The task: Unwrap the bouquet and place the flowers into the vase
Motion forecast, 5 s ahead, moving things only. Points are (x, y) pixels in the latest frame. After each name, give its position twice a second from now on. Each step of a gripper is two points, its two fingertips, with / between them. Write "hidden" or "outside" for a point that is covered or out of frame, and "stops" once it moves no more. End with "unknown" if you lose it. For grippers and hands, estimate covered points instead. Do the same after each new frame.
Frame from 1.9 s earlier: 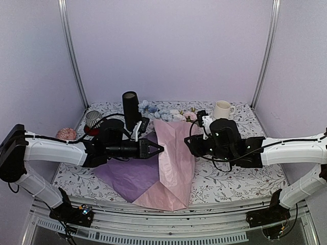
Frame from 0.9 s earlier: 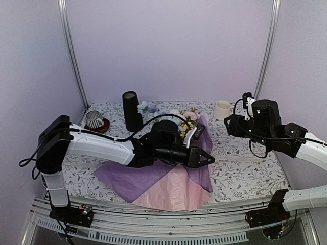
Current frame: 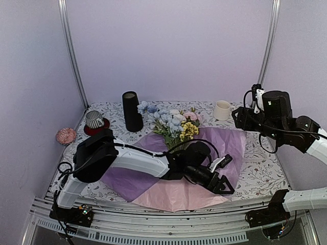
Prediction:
robot's left gripper: (225, 188)/(233, 192) (222, 194)/(230, 197) (207, 154)/(221, 162) (148, 148)/(164, 153) (146, 157)/(147, 157) (148, 160)/(148, 160) (150, 164)/(150, 164) (153, 164)/(153, 164) (157, 160)/(157, 160) (151, 159)/(151, 159) (149, 177)/(150, 177)
robot's right gripper: (232, 113)/(248, 115) (232, 115)/(248, 117) (224, 125)/(238, 126) (211, 138)/(225, 138) (204, 153)/(204, 153) (202, 157)/(202, 157) (211, 157)/(211, 158) (217, 153)/(217, 153) (225, 148)/(225, 148) (227, 143)/(228, 143) (207, 154)/(208, 154)

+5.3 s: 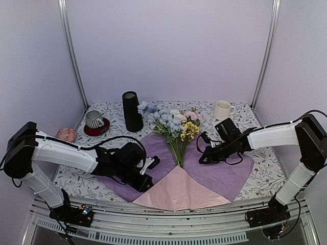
purple and pink wrapping paper: (175, 170) (175, 172) (175, 176) (175, 183) stops
robot's left gripper: (154, 189)/(154, 189) (155, 201)/(156, 201) (154, 224)/(154, 225) (149, 235)/(149, 237) (155, 223)/(156, 225) (153, 230)/(155, 232) (146, 217)/(148, 218) (140, 214)/(142, 215) (137, 215)/(140, 216) (138, 200)/(141, 201) (132, 176)/(141, 178)
robot's right gripper: (200, 162)/(200, 162) (200, 168)/(200, 168) (201, 167)/(201, 167) (196, 171)/(196, 171) (185, 194)/(185, 194) (189, 222)/(189, 222) (194, 217)/(195, 217) (193, 182)/(194, 181) (193, 167)/(194, 166) (184, 155)/(186, 155) (179, 146)/(181, 146)

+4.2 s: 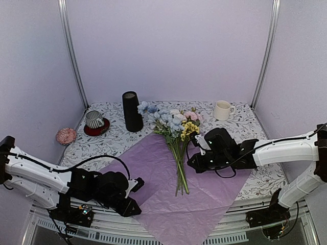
light blue flower stem: (168, 135) (168, 135) (168, 135) (168, 133) (167, 131) (167, 129) (172, 116) (174, 110) (173, 108) (170, 109) (166, 109)
robot's left gripper: (138, 211)/(140, 212) (135, 184)/(141, 185) (127, 171)/(144, 174) (130, 168)/(148, 170) (132, 167)/(149, 169) (135, 164)/(152, 166) (144, 158)/(157, 162) (150, 152)/(162, 157) (163, 148)/(174, 153) (175, 136)/(182, 139) (177, 133)/(181, 134)
robot's right gripper: (188, 163)/(189, 162) (181, 148)/(184, 147) (178, 148)/(180, 148) (177, 156)/(181, 155) (179, 155)/(180, 155) (182, 148)/(183, 148) (188, 142)/(188, 141) (189, 139)/(189, 139) (188, 140)/(188, 139) (186, 141)/(186, 141) (184, 144)/(184, 143)

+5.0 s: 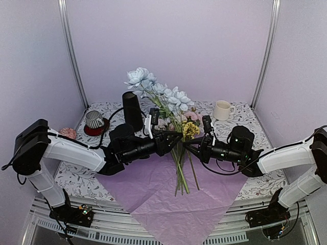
light blue flower stem: (166, 109) (150, 95) (133, 82) (115, 65) (94, 38) (98, 30) (107, 41) (116, 57) (121, 64) (126, 70) (130, 75)
robot's left gripper: (178, 133)/(181, 134) (183, 135)/(184, 135) (170, 129)/(171, 129) (127, 80)/(127, 80) (106, 59)/(106, 59) (111, 48)/(111, 48) (116, 59)/(116, 59) (123, 76)/(123, 76) (126, 88)/(126, 88) (124, 91)/(130, 91) (119, 98)/(129, 97)
robot's right gripper: (184, 144)/(184, 143) (183, 146)/(184, 144) (182, 146)/(188, 139) (183, 146)/(193, 135) (184, 145)/(195, 135) (184, 145)/(195, 136) (183, 146)/(195, 136) stops

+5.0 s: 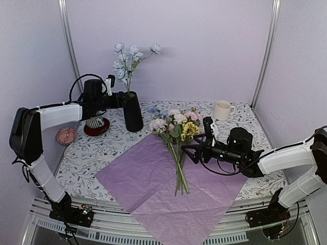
light blue flower stem: (130, 75) (128, 76) (122, 76) stops
robot's left gripper: (118, 98)/(128, 97) (108, 110)/(122, 107) (110, 127)/(124, 124) (110, 140)/(126, 136) (112, 138)/(126, 136) (124, 134)/(136, 135) (126, 132)/(137, 137) stops
robot's right gripper: (182, 147)/(193, 138) (182, 143)/(195, 136) (183, 139)/(197, 135) (186, 142)/(195, 141) (182, 154)/(189, 154) (176, 160)/(183, 161) (172, 162)/(179, 162) (174, 160)/(179, 160) (174, 154)/(178, 155) (175, 155)/(179, 155) (177, 156)/(178, 156)

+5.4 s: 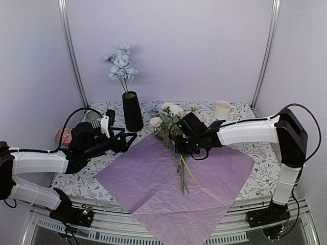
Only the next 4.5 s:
white flower stem: (176, 132) (175, 105) (171, 93) (168, 100) (165, 103) (155, 101) (135, 87) (104, 69) (94, 45) (92, 37)
robot's left gripper: (125, 130)/(137, 135) (125, 130)/(137, 135) (129, 131)/(138, 136) (152, 126)/(161, 131) (167, 125)/(175, 128) (173, 125)/(174, 125) (152, 109)/(153, 110) (119, 96)/(120, 96) (104, 61)/(105, 61) (104, 51)/(106, 51)
robot's right gripper: (178, 148)/(179, 148) (179, 131)/(180, 131) (177, 123)/(177, 123) (177, 135)/(178, 134) (174, 140)/(175, 139) (172, 142)/(176, 138) (178, 138)/(184, 134) (185, 133)/(192, 130) (183, 135)/(191, 132) (183, 136)/(190, 132)

